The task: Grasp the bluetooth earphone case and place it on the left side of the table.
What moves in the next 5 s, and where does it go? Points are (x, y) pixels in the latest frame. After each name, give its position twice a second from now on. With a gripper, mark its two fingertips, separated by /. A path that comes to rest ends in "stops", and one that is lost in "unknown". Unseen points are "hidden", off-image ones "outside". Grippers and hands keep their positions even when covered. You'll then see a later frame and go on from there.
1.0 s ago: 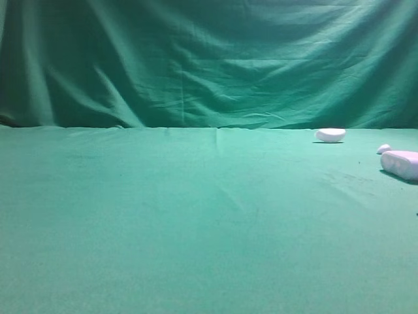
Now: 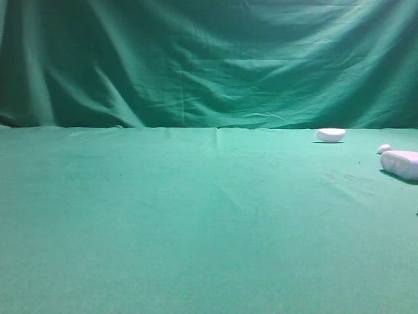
white earphone case: (404, 165) (404, 165) (404, 165) (404, 165) (404, 165) (404, 165) (409, 158) (312, 157) (183, 159) (54, 162) (18, 162)
black robot gripper: outside outside outside outside (387, 136)/(417, 136) (379, 165)/(417, 165) (385, 167)/(417, 167) (308, 161)/(313, 161) (203, 158)/(176, 158) (97, 155)/(39, 155) outside

